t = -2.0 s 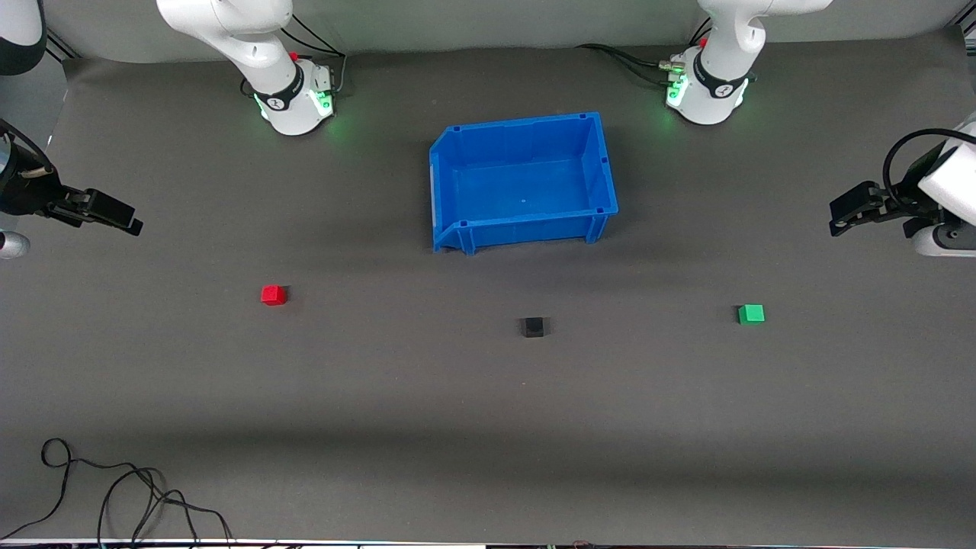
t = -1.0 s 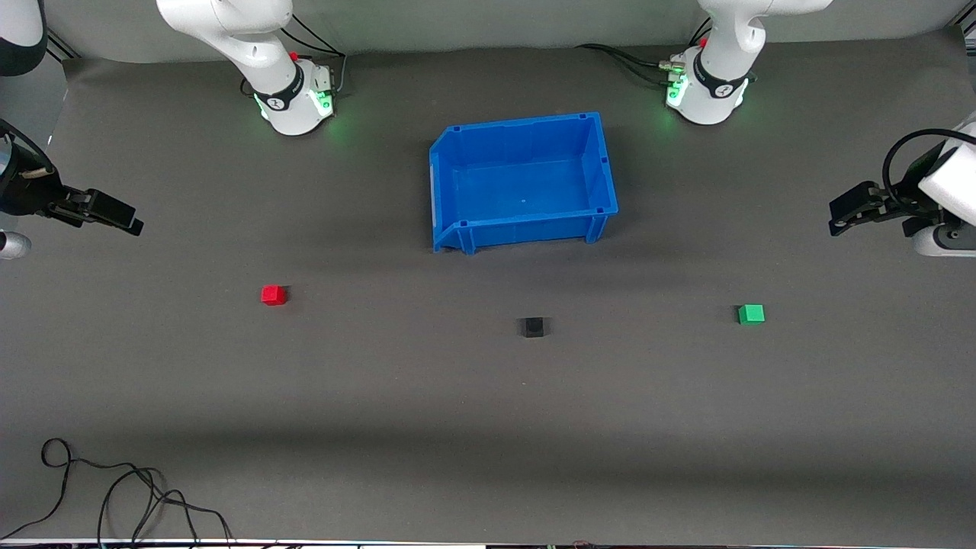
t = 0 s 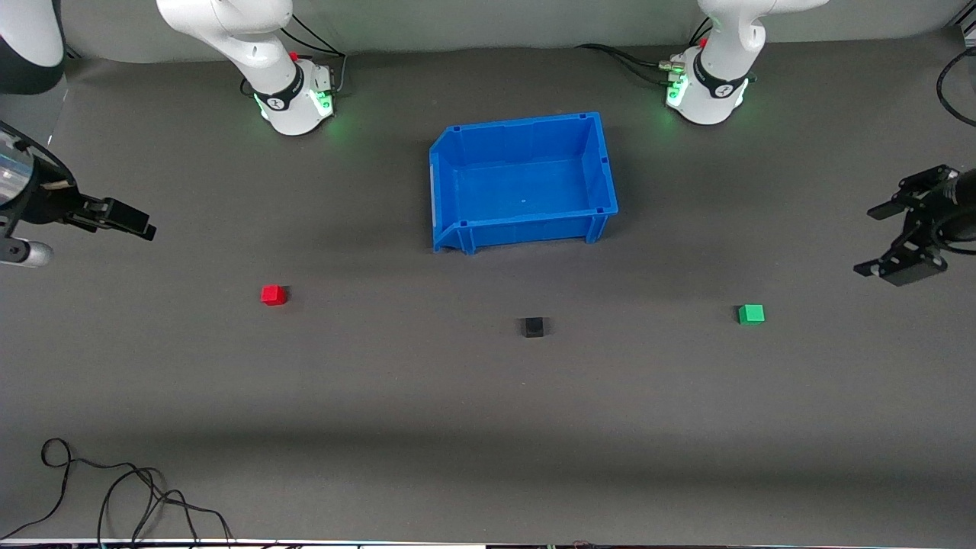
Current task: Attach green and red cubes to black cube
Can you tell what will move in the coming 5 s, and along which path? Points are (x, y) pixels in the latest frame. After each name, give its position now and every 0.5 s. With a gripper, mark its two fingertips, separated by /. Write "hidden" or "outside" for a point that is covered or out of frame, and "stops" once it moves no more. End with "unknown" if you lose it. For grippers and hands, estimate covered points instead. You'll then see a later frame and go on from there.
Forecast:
red cube: (273, 294) (273, 294) (273, 294) (273, 294) (273, 294) (272, 294) (270, 294) (268, 294) (267, 292) (280, 294) (328, 308)
green cube: (750, 314) (750, 314) (750, 314) (750, 314) (751, 314) (752, 315) (753, 317) (756, 320) (749, 329) (703, 334) (643, 334)
robot's left gripper: (858, 271)/(871, 219) (855, 298)/(852, 245) (826, 321)/(813, 274) (788, 331)/(776, 291) (766, 335)/(753, 298) (758, 333)/(749, 303) (754, 328)/(750, 313) (758, 332)/(753, 317) (756, 341)/(751, 326) (705, 345)/(701, 329) (639, 346)/(636, 330)
robot's right gripper: (100, 227)/(152, 235) (175, 249)/(222, 253) (228, 272)/(268, 275) (254, 291)/(291, 294) (257, 297)/(292, 300) (259, 299)/(289, 301) (262, 301)/(285, 303) (266, 302)/(281, 303) (260, 299)/(274, 303) (275, 294)/(282, 306) (329, 305)/(330, 322)

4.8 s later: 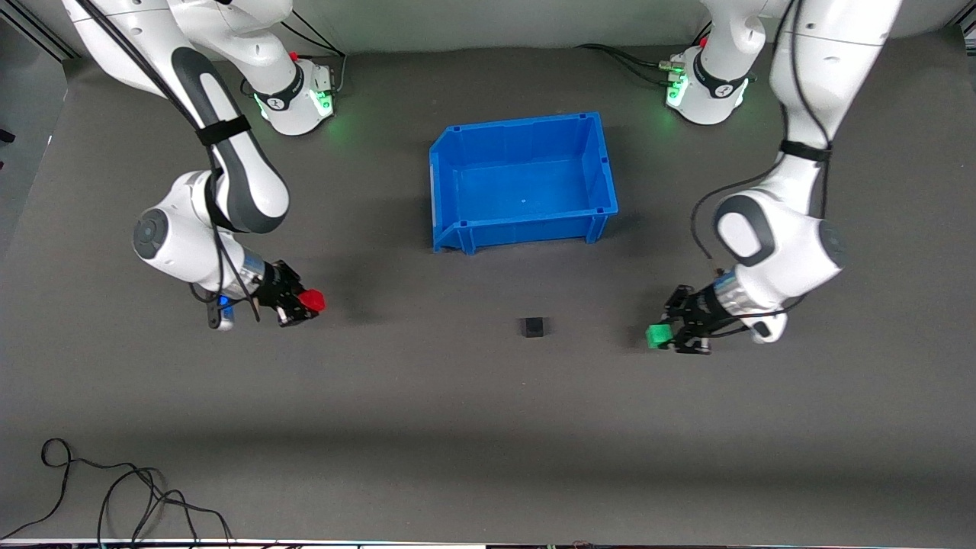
red cube: (311, 302) (365, 322) (419, 330) (465, 323) (494, 316) (504, 318) (508, 320) (512, 322) (513, 324) stops
green cube: (659, 335) (609, 330) (588, 332) (573, 329) (563, 326) (557, 325) (553, 324) (549, 322) stops
robot's left gripper: (659, 347)/(655, 331) (609, 342)/(605, 326) (582, 343)/(579, 328) (571, 339)/(569, 323) (564, 337)/(562, 322) (558, 338)/(556, 322) (556, 337)/(554, 322) (546, 332)/(544, 316) (546, 332)/(543, 317) (559, 350)/(553, 311) (604, 363)/(601, 323)
robot's right gripper: (312, 300)/(315, 315) (366, 317)/(366, 335) (426, 329)/(424, 347) (465, 318)/(463, 335) (492, 310)/(491, 327) (503, 312)/(502, 328) (508, 315)/(507, 331) (509, 316)/(508, 332) (509, 317)/(507, 334) (509, 318)/(507, 334) (500, 327)/(497, 363)

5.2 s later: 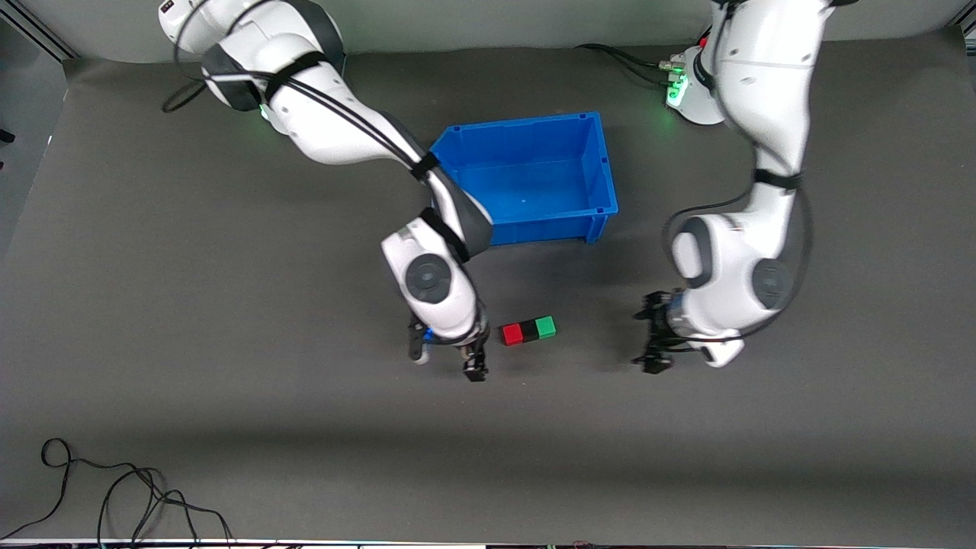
robot's left gripper: (634, 361)/(636, 320) (736, 336)/(753, 297) (797, 290)/(835, 262) (828, 272)/(883, 260) (856, 256)/(917, 250) (844, 249)/(906, 247) (832, 227)/(895, 226) (828, 210)/(890, 210) stops
robot's right gripper: (483, 330)/(483, 370) (379, 297)/(393, 345) (217, 236)/(249, 276) (71, 211)/(118, 229) (29, 222)/(84, 232) (46, 231)/(99, 239) (75, 232)/(128, 237) (92, 221)/(145, 225) (121, 218)/(177, 224) (110, 219)/(166, 227) (107, 221)/(162, 229)

